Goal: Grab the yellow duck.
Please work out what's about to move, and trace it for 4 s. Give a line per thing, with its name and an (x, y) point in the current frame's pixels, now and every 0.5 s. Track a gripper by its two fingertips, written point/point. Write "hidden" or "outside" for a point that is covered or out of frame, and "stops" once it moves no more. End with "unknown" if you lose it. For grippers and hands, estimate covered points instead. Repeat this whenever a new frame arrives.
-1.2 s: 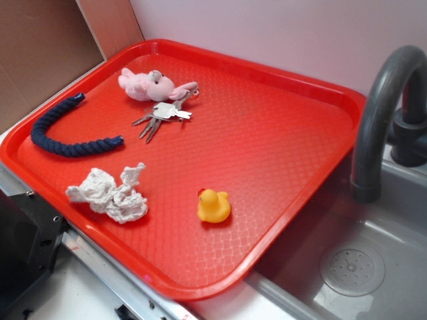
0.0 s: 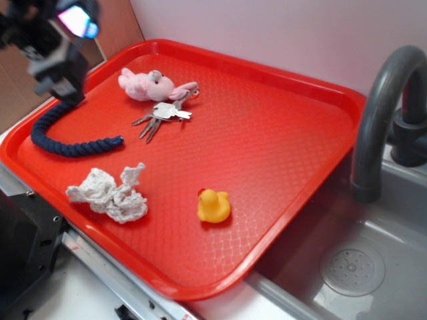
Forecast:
yellow rubber duck: (214, 206) (214, 206) (214, 206) (214, 206) hidden (212, 207) (205, 208) (182, 160) (132, 74)
robot's right gripper: (105, 39)/(93, 85) (186, 97)/(161, 151) (222, 150)/(200, 199) (241, 185)/(219, 232) (239, 201)/(218, 249) (240, 203)/(226, 249) (230, 210)/(222, 239) (211, 169)/(208, 196) (162, 62)/(170, 82)

